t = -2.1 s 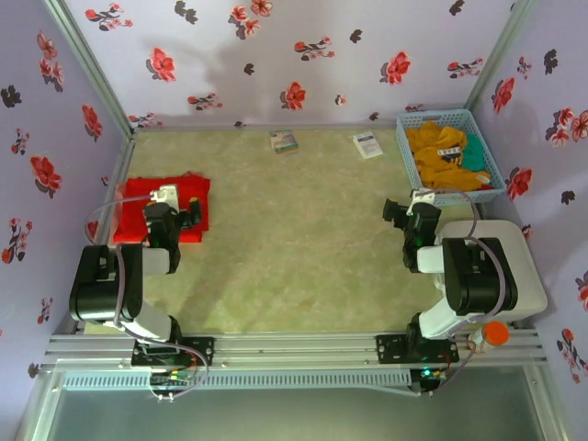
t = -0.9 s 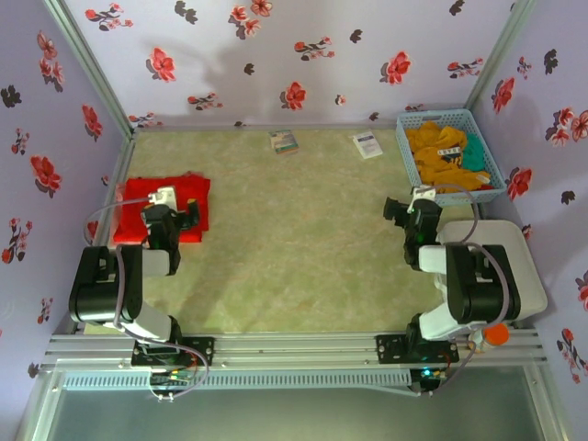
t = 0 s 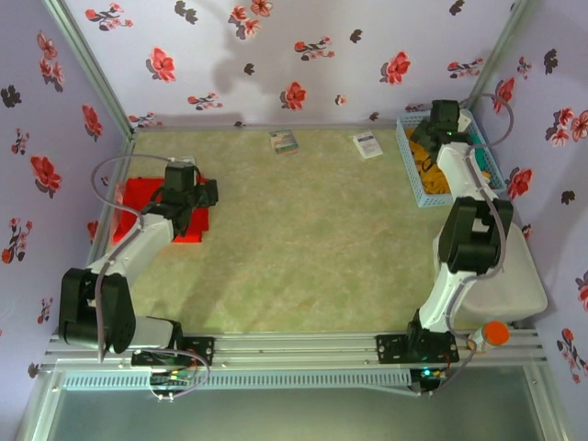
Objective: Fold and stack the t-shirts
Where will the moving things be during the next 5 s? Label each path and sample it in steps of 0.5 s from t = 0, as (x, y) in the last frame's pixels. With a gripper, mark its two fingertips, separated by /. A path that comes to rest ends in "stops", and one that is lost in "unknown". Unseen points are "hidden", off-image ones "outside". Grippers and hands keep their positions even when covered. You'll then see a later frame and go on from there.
yellow printed t-shirt: (443, 158) (443, 158) (443, 158) (442, 158) (442, 159) (438, 155) (414, 150) (358, 206) (347, 218) (340, 227) (337, 227)
robot's left gripper: (179, 188)/(208, 185) (195, 199)/(224, 198) (194, 205)/(223, 203) (196, 211)/(225, 207) (201, 219)/(229, 216) (202, 219)/(231, 215) (203, 207)/(232, 203) (187, 212)/(217, 207) (204, 222)/(232, 220) (242, 239)/(268, 248) (243, 241)/(269, 249)
robot's right gripper: (425, 137)/(452, 155) (425, 156)/(444, 172) (432, 166)/(432, 166) (425, 157)/(441, 174) (426, 173)/(426, 173) (434, 129)/(434, 129) (376, 139)/(376, 139) (273, 237)/(283, 231) (284, 236)/(316, 227) (367, 239)/(392, 250) (379, 249)/(395, 259)

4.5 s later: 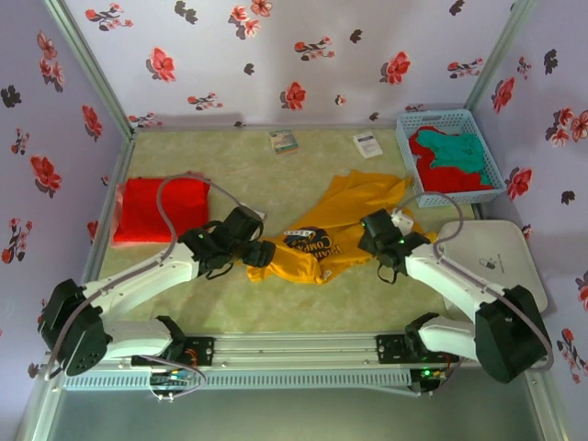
yellow printed t-shirt: (340, 228) (336, 227) (329, 222) (310, 203) (306, 201) (305, 202) (302, 203) (281, 194) (275, 196) (269, 199) (284, 205)
robot's left gripper: (243, 240)/(268, 248) (243, 241)/(269, 249) (226, 243)/(253, 248) (221, 255)/(247, 258) (241, 237)/(266, 248) (291, 216)/(307, 236) (307, 231)/(309, 233) (228, 172)/(230, 173) (177, 224)/(197, 217) (181, 243)/(199, 234) (191, 250)/(211, 241)
robot's right gripper: (370, 240)/(394, 252) (380, 250)/(395, 259) (360, 191)/(360, 191) (283, 147)/(295, 148) (296, 172)/(328, 172) (360, 208)/(389, 219) (367, 217)/(393, 230) (360, 219)/(384, 231) (337, 204)/(357, 213) (328, 202)/(335, 205) (352, 199)/(352, 199)

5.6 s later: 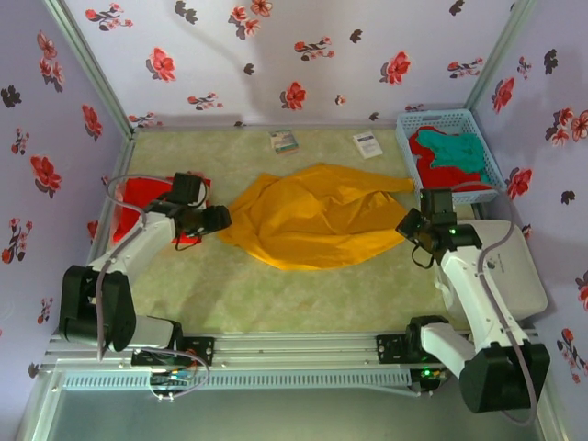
yellow printed t-shirt: (317, 217) (318, 217) (322, 210) (326, 204) (327, 206) (325, 207) (316, 215) (307, 223) (306, 230) (307, 236) (307, 239)
robot's left gripper: (208, 227)/(227, 221) (225, 246)/(240, 242) (243, 192)/(243, 192) (252, 177)/(268, 175) (240, 229)/(256, 225) (255, 228)/(261, 227) (250, 221)/(250, 221) (220, 266)/(220, 266) (201, 302)/(203, 301) (206, 285)/(221, 276) (232, 215)/(249, 212)
robot's right gripper: (410, 227)/(410, 227) (404, 229)/(404, 229) (406, 223)/(406, 223) (405, 222)/(405, 222) (402, 225)/(402, 225) (403, 229)/(403, 229) (407, 236)/(407, 236) (416, 248)/(416, 248) (421, 251)/(422, 252) (404, 235)/(426, 252) (387, 225)/(410, 241)

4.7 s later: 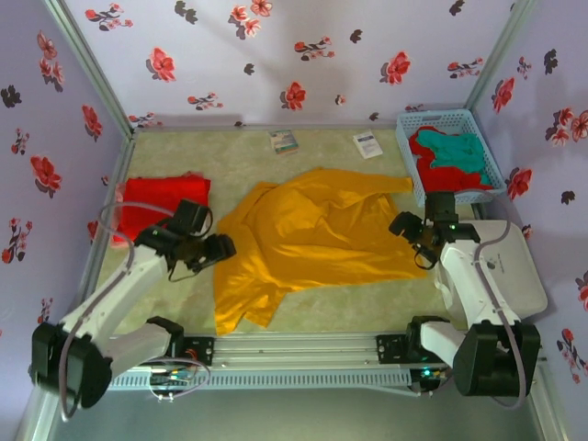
robot's left gripper: (213, 260)/(231, 252) (244, 192)/(254, 192) (254, 188)/(266, 189) (261, 189)/(261, 189) (222, 170)/(222, 170) (212, 188)/(221, 181) (239, 162)/(251, 160) (247, 183)/(260, 184) (250, 185)/(250, 185) (251, 192)/(251, 192) (240, 130)/(240, 130)
robot's right gripper: (398, 228)/(422, 247) (382, 225)/(405, 241) (378, 224)/(400, 239) (373, 233)/(391, 246) (374, 238)/(390, 250) (378, 244)/(396, 257) stops

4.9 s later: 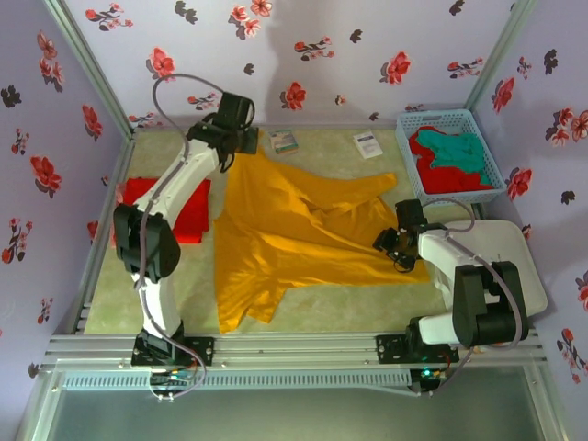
yellow printed t-shirt: (297, 233) (298, 232) (299, 231) (299, 231) (299, 231) (300, 230) (307, 224) stops
robot's left gripper: (243, 139)/(243, 139) (220, 131)/(224, 131) (204, 168)/(222, 166) (211, 220)/(231, 218) (206, 272)/(225, 268) (210, 294)/(226, 290) (207, 307)/(224, 302) (208, 316)/(225, 310) (213, 324)/(228, 319) (213, 324)/(221, 321) (214, 320)/(214, 320)
robot's right gripper: (381, 247)/(396, 258) (381, 247)/(397, 258) (378, 240)/(399, 254) (375, 194)/(394, 207) (372, 171)/(383, 178) (379, 163)/(379, 163) (380, 144)/(397, 152) (377, 155)/(405, 168) (384, 207)/(405, 219) (394, 245)/(414, 258) (398, 259)/(416, 271)

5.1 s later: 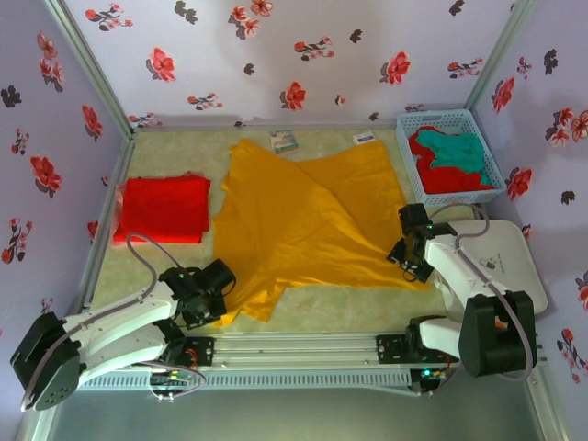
yellow printed t-shirt: (306, 226) (306, 226) (306, 226) (304, 227) (303, 226) (303, 219) (303, 202) (289, 165) (282, 176) (273, 219) (282, 221)
robot's left gripper: (213, 316)/(213, 316) (204, 311)/(214, 307) (213, 321)/(230, 314) (213, 323)/(222, 319) (214, 321)/(217, 320) (218, 311)/(218, 311) (216, 229)/(216, 229) (177, 117)/(177, 117) (124, 129)/(124, 129) (71, 112)/(71, 112) (158, 108)/(158, 108)
robot's right gripper: (398, 261)/(416, 273) (399, 264)/(420, 278) (398, 263)/(421, 278) (398, 266)/(420, 280) (393, 277)/(411, 289) (396, 277)/(401, 281) (397, 225)/(397, 225) (398, 134)/(398, 134) (441, 122)/(441, 122) (470, 126)/(470, 126) (398, 137)/(398, 137)

